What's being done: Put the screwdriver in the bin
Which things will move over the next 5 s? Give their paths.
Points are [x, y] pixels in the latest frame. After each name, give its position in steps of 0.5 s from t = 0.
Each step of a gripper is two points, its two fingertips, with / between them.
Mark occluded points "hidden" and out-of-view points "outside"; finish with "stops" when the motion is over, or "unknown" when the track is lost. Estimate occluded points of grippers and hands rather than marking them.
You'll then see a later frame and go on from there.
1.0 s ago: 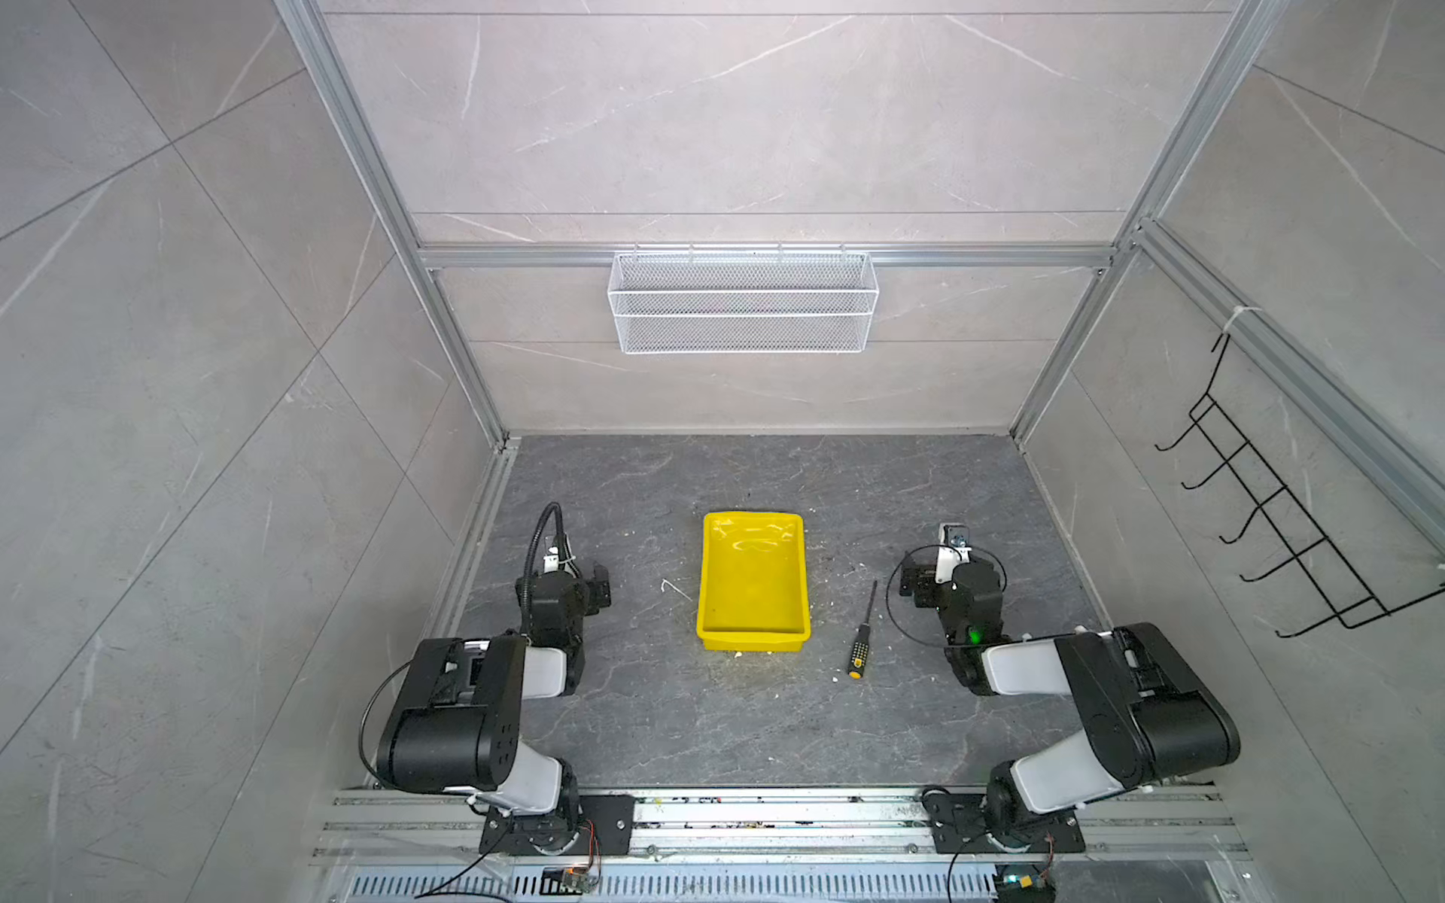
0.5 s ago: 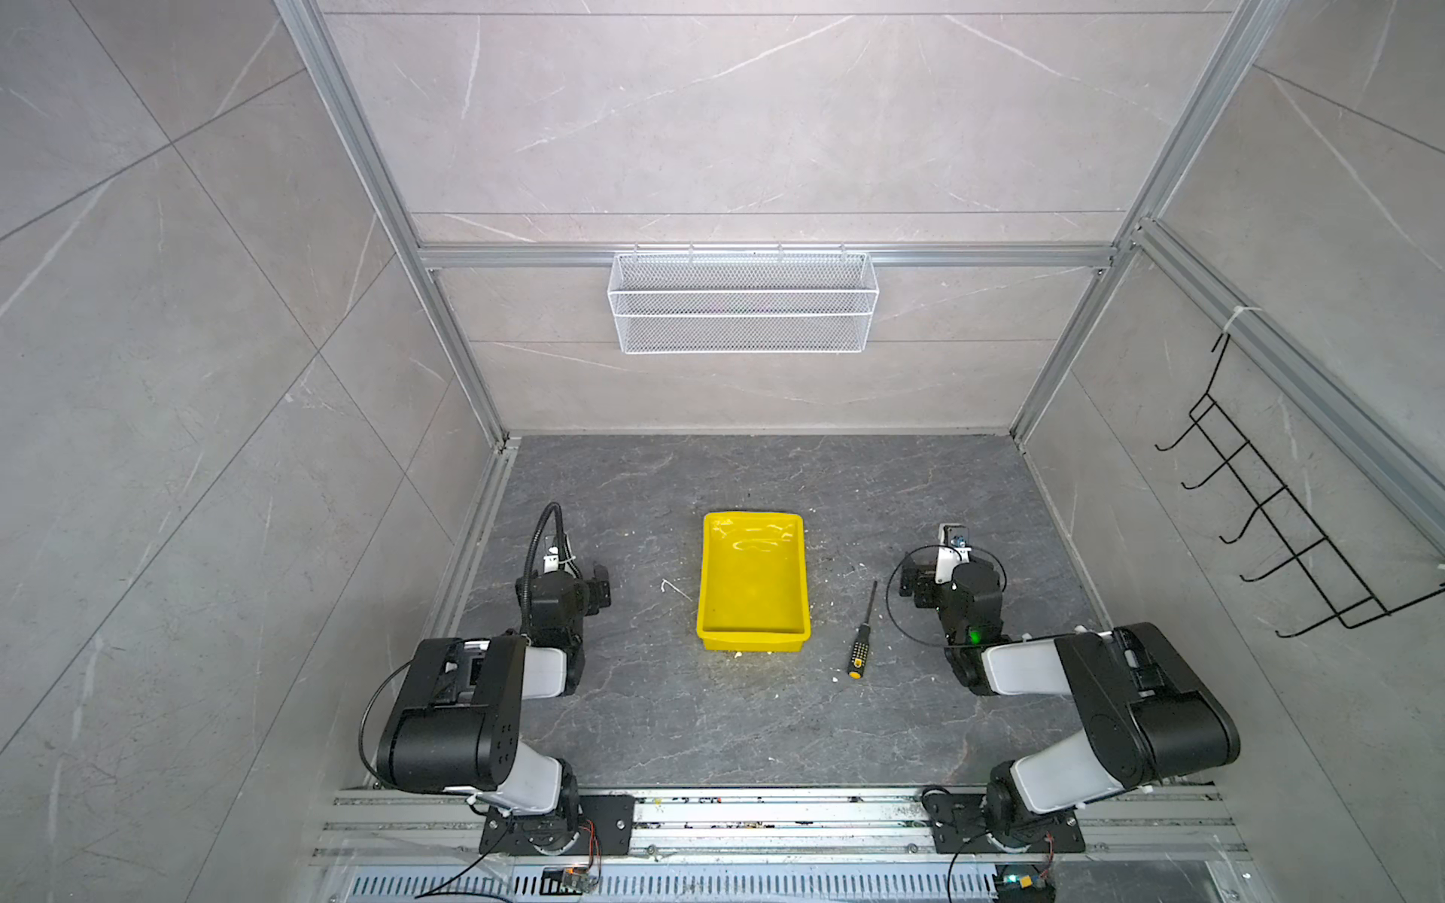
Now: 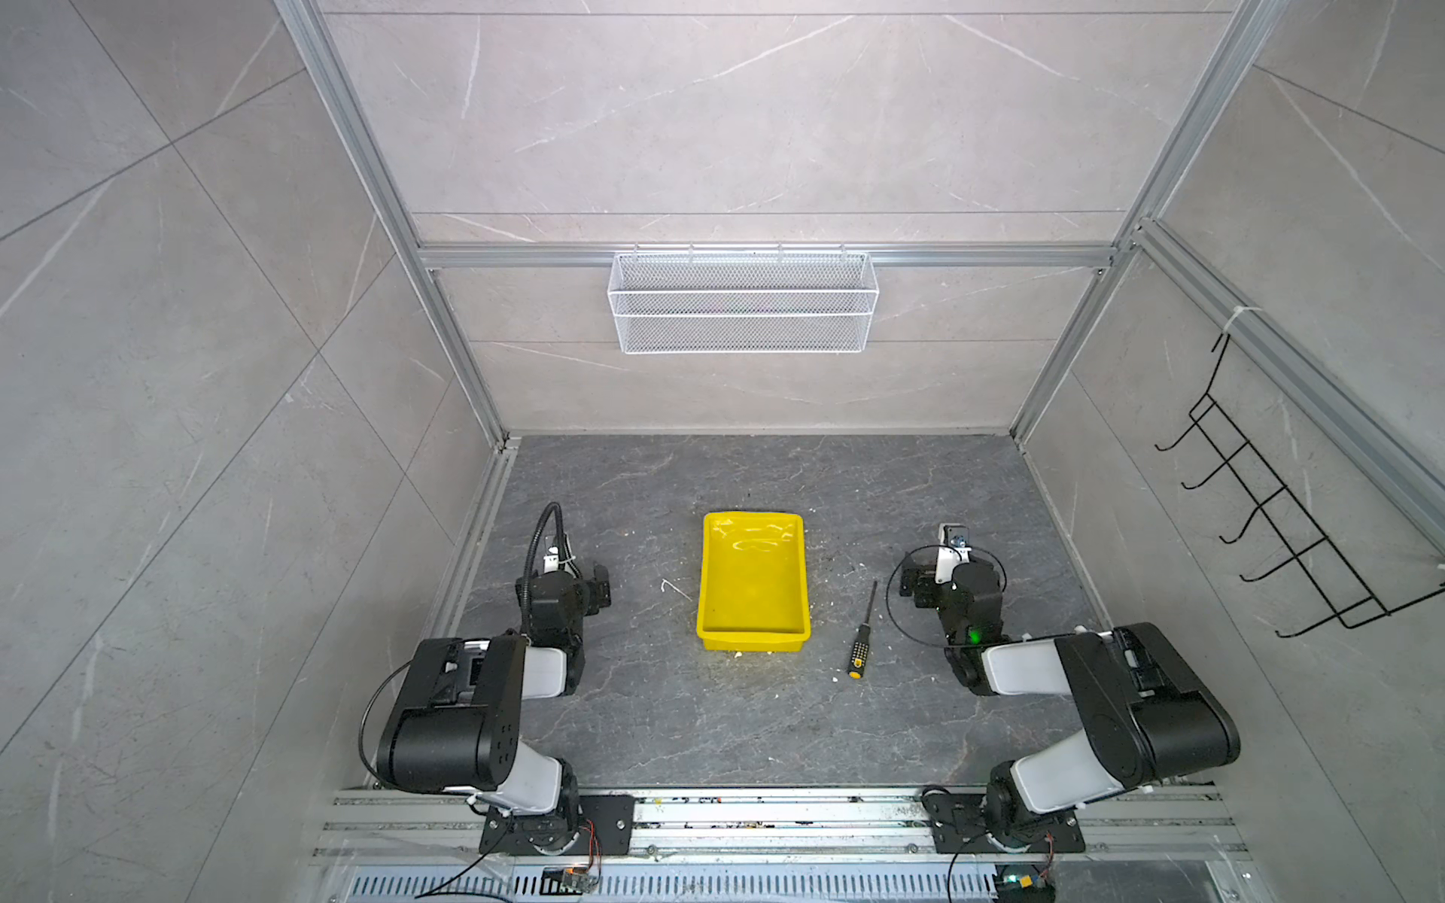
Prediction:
left gripper: [601, 571]/[605, 600] [601, 571]/[605, 600] [601, 571]/[605, 600] [601, 571]/[605, 600] [601, 571]/[605, 600] [605, 553]/[610, 583] [641, 597]/[648, 626] [634, 601]/[645, 634] [632, 603]/[643, 637] [628, 604]/[639, 637] [619, 607]/[633, 639]
right gripper: [903, 594]/[910, 567] [903, 594]/[910, 567] [903, 594]/[910, 567] [903, 603]/[905, 567] [946, 515]/[962, 481] [937, 555]/[960, 526] [925, 585]/[944, 554] [869, 619]/[887, 587] [853, 644]/[872, 637] [852, 645]/[865, 646] [846, 638]/[859, 641]

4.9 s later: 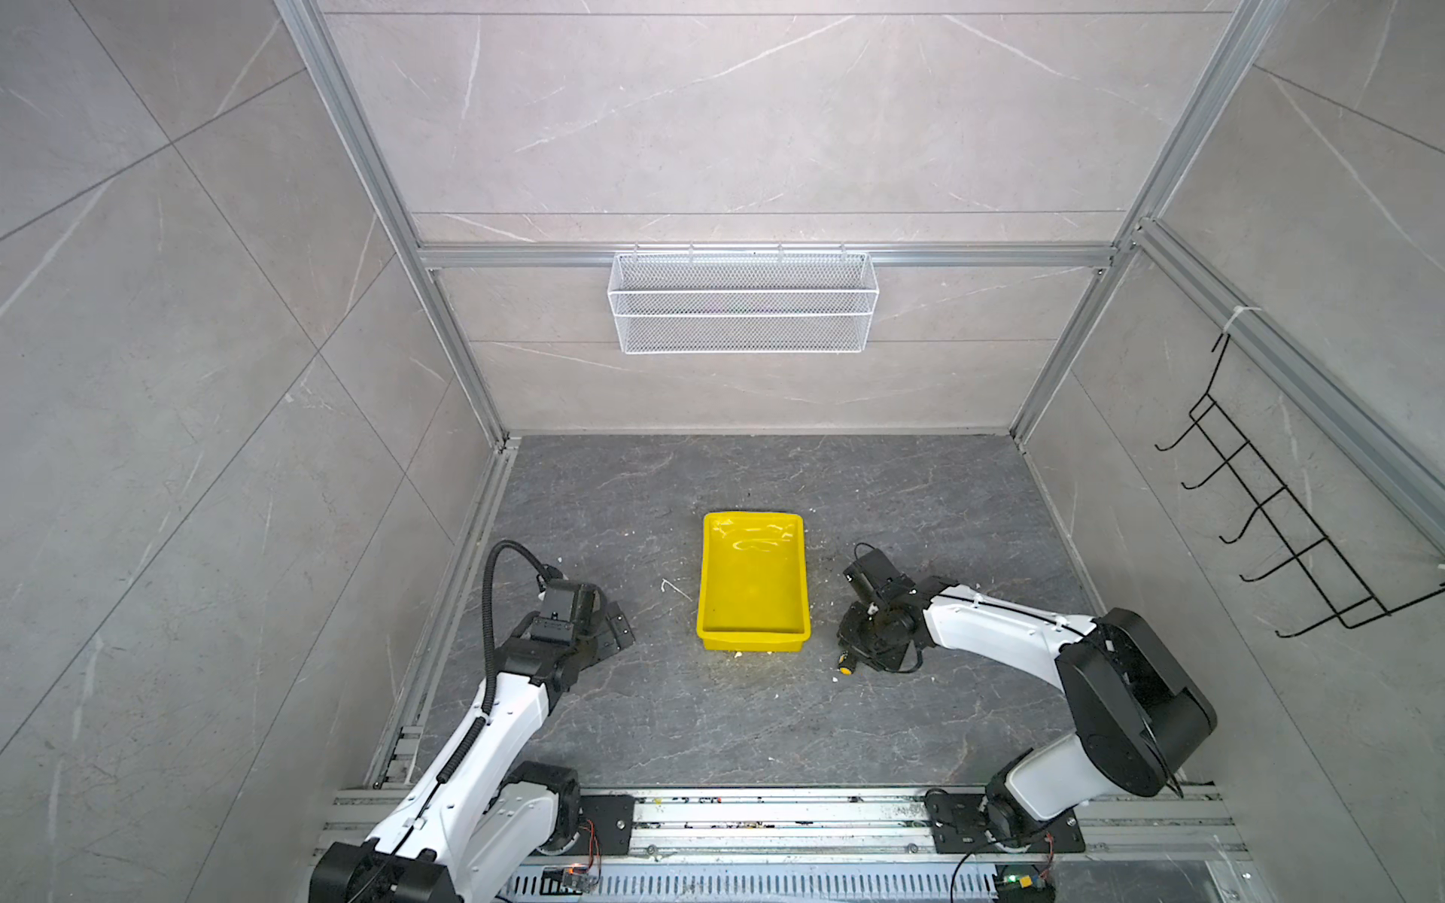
black and yellow screwdriver: [856, 632] [863, 607] hidden hidden [738, 589] stops
right gripper: [844, 643]/[858, 646] [851, 619]/[865, 621] [769, 599]/[784, 603] [725, 595]/[743, 599] [722, 597]/[745, 602] [776, 571]/[799, 577] [819, 571]/[840, 579] [849, 587]/[865, 573] [896, 589]/[905, 562] [910, 587]/[917, 558] [912, 585]/[919, 558]

